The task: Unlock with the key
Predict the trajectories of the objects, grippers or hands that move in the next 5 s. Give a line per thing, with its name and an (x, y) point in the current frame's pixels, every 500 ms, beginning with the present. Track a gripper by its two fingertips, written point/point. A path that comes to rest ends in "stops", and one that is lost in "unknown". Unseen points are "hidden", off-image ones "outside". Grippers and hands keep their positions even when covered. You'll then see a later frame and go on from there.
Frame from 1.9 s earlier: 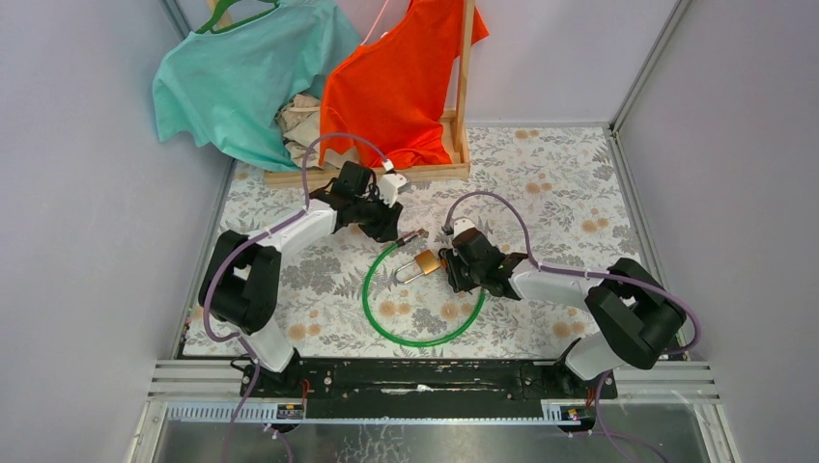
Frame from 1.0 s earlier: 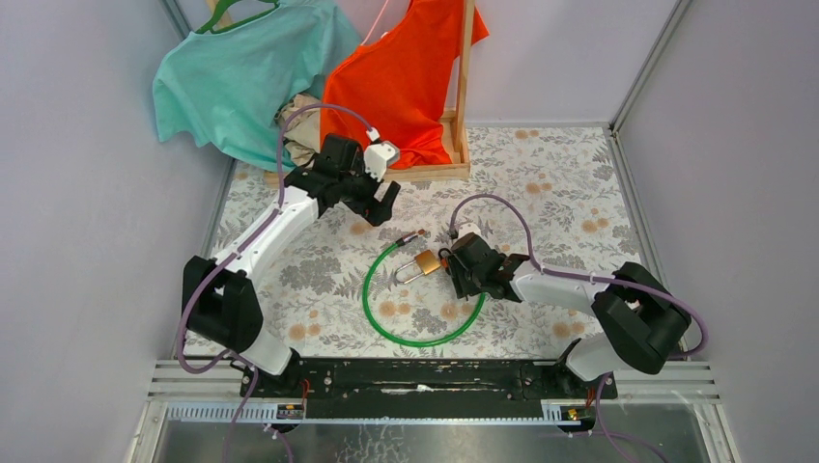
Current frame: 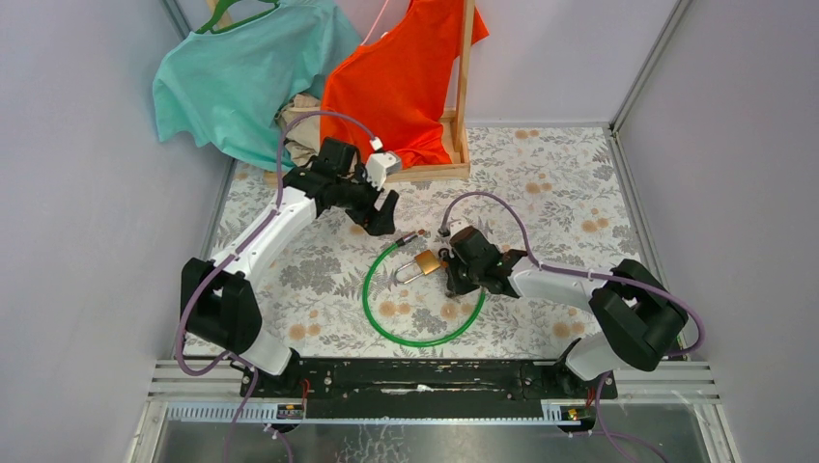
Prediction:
small silver keys on a ring: (452, 293) (434, 293) (408, 260) (405, 254) (403, 247) (402, 246) (413, 241) (413, 239) (411, 239) (410, 243) (409, 248)
robot's left gripper: (376, 211)/(394, 229) (396, 243)/(403, 260) (408, 261)/(404, 273) (406, 268)/(400, 276) (404, 267)/(402, 270) (403, 268)/(403, 268) (389, 249)/(389, 249) (396, 247)/(396, 247) (406, 247)/(406, 247) (412, 238)/(412, 238) (412, 233)/(412, 233)
robot's right gripper: (450, 286)/(450, 286) (432, 284)/(432, 284) (410, 251)/(410, 251) (407, 245)/(407, 245) (407, 241)/(407, 241) (406, 238)/(407, 238) (417, 236)/(425, 230) (420, 233)/(429, 230) (418, 230)/(421, 229) (415, 239)/(413, 237) (412, 245)/(409, 243)

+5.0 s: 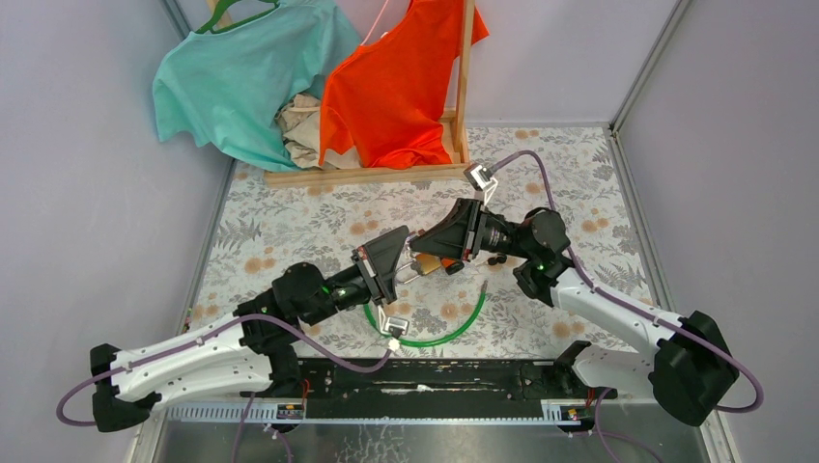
small silver keys on a ring: (409, 248) (407, 251) (412, 242) (423, 262) (414, 268) (410, 267) (411, 266) (412, 264) (413, 259) (421, 262) (439, 267)
robot's left gripper: (412, 233)/(412, 233) (412, 229)/(412, 229) (412, 199)/(404, 225) (390, 208)/(396, 250) (406, 253)/(401, 272) (407, 257)/(407, 263) (409, 258)/(409, 258) (410, 255)/(410, 255) (412, 251)/(412, 251) (412, 250)/(412, 250) (406, 241)/(411, 257)
robot's right gripper: (412, 244)/(410, 242) (408, 247)/(408, 247) (415, 237)/(415, 237) (428, 255)/(428, 255) (420, 267)/(420, 267) (415, 265)/(415, 265) (412, 264)/(413, 263) (417, 262)/(418, 258) (416, 253)/(416, 250) (417, 254)/(417, 254) (421, 257)/(421, 257)

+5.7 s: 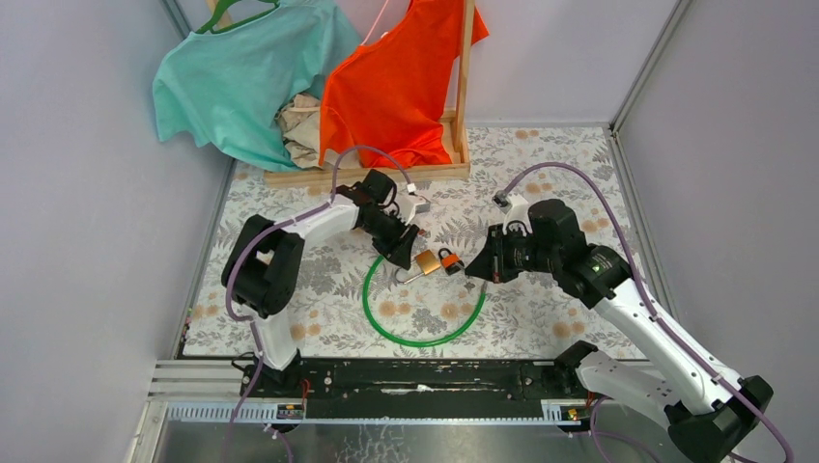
brass padlock: (420, 266) (420, 266) (420, 266) (420, 266) (420, 266) (420, 266) (418, 268) (418, 274) (410, 280) (406, 281) (405, 284)
small silver keys on a ring: (465, 275) (468, 277) (472, 281) (477, 276) (479, 276) (481, 275) stops
robot's left gripper: (402, 258)/(410, 267) (406, 278)/(409, 290) (398, 275)/(395, 289) (396, 282)/(389, 294) (398, 281)/(391, 290) (393, 275)/(386, 283) (396, 277)/(391, 282) (399, 293)/(393, 298) (391, 302)/(387, 306) (388, 299)/(388, 299) (392, 295)/(392, 295)
robot's right gripper: (467, 269)/(467, 269) (471, 270)/(471, 270) (472, 270)/(472, 270) (477, 265)/(477, 265) (480, 265)/(480, 265) (482, 266)/(482, 266) (484, 265)/(484, 265) (486, 267)/(486, 267) (488, 267)/(488, 267) stops

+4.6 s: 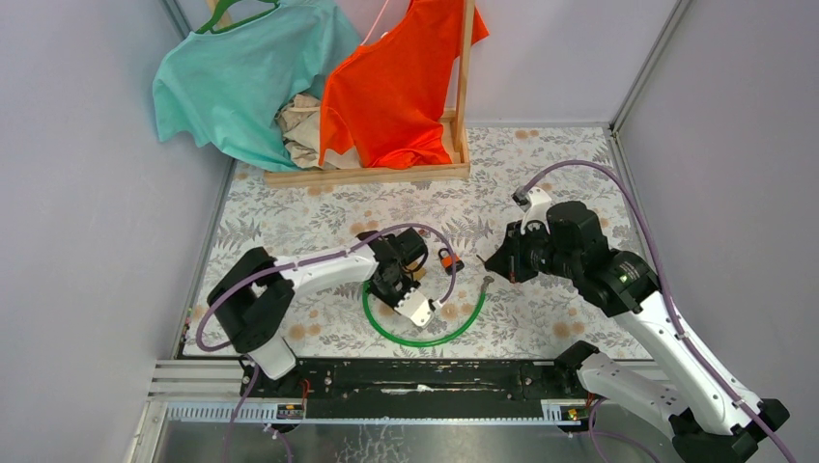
brass padlock: (406, 281) (404, 284) (403, 288) (402, 291) (403, 293) hidden hidden hidden (417, 306) (412, 297) (392, 261)
small silver keys on a ring: (486, 272) (487, 272) (488, 272) (489, 271) (497, 267) (518, 264) (535, 267) (536, 267) (534, 265) (531, 259) (512, 254)
robot's left gripper: (389, 298)/(389, 298) (393, 295)/(393, 295) (401, 294)/(401, 294) (403, 287)/(402, 291) (411, 275)/(401, 300) (425, 281)/(407, 306) (419, 289)/(404, 308) (408, 283)/(399, 300) (405, 288)/(398, 301) (396, 292)/(395, 296) (400, 253)/(400, 258)
robot's right gripper: (488, 263)/(488, 263) (489, 261)/(489, 261) (490, 261)/(490, 261) (491, 261)/(491, 261) (496, 259)/(496, 259) (524, 259)/(524, 259) (540, 255)/(540, 255) (538, 254)/(538, 254) (536, 253)/(536, 253) (533, 251)/(533, 251) (525, 244)/(525, 244)

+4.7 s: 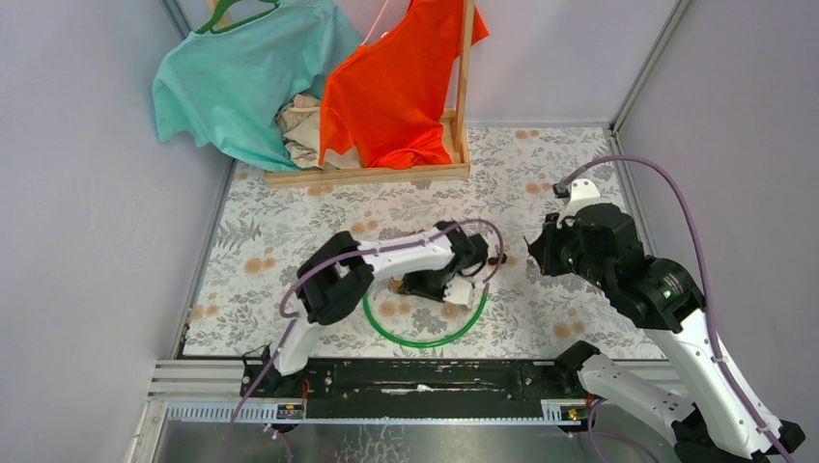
brass padlock: (403, 287) (383, 239) (387, 234) (391, 254) (396, 261) (398, 264) (398, 265) (399, 265) (399, 264) (399, 260) (398, 256)
small silver keys on a ring: (529, 256) (497, 252) (454, 262) (445, 275) (436, 280) (435, 281) (435, 281) (432, 281) (431, 280) (429, 275) (425, 268)
robot's left gripper: (400, 286)/(399, 290) (394, 238)/(394, 242) (402, 233)/(401, 236) (404, 256)/(402, 261) (408, 266)/(406, 270) (411, 269)/(409, 274) (411, 270)/(409, 274) (412, 271)/(409, 275) (415, 271)/(412, 275) (416, 267)/(414, 270) (413, 261)/(411, 266)
robot's right gripper: (531, 247)/(531, 247) (507, 242)/(507, 242) (455, 252)/(455, 252) (443, 265)/(443, 265) (436, 273)/(436, 273) (435, 274)/(435, 274) (434, 274)/(434, 274) (431, 272)/(431, 272) (429, 271)/(429, 271) (425, 267)/(425, 267) (423, 259)/(423, 259)

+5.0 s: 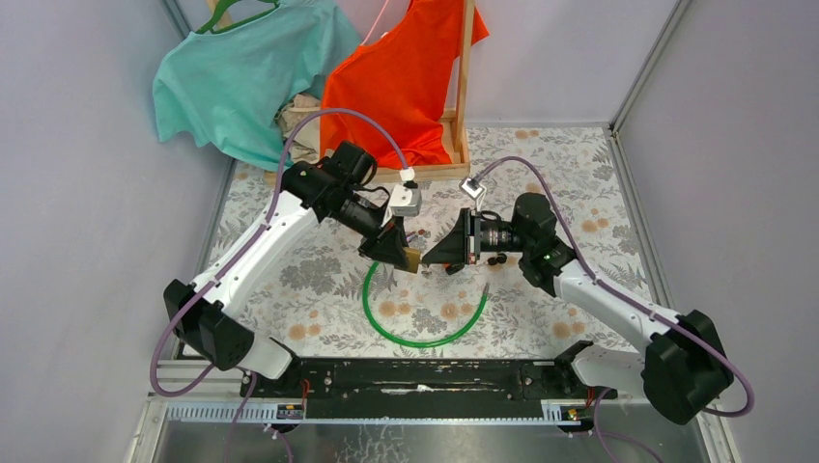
brass padlock: (398, 256) (395, 252) (401, 253) (403, 254) (398, 257) (389, 250) (399, 259) (398, 260) (399, 263) (404, 273) (409, 283)
small silver keys on a ring: (425, 267) (424, 264) (429, 264) (431, 266) (423, 270) (421, 261) (429, 266) hidden hidden hidden (440, 290)
robot's right gripper: (422, 259)/(422, 259) (424, 260)/(426, 261) (433, 259)/(434, 254) (431, 261)/(432, 260) (424, 263)/(424, 263) (420, 257)/(420, 258) (427, 281)/(433, 241) (422, 287)/(426, 242) (416, 266)/(419, 255) (408, 261)/(409, 257) (414, 264)/(416, 261)

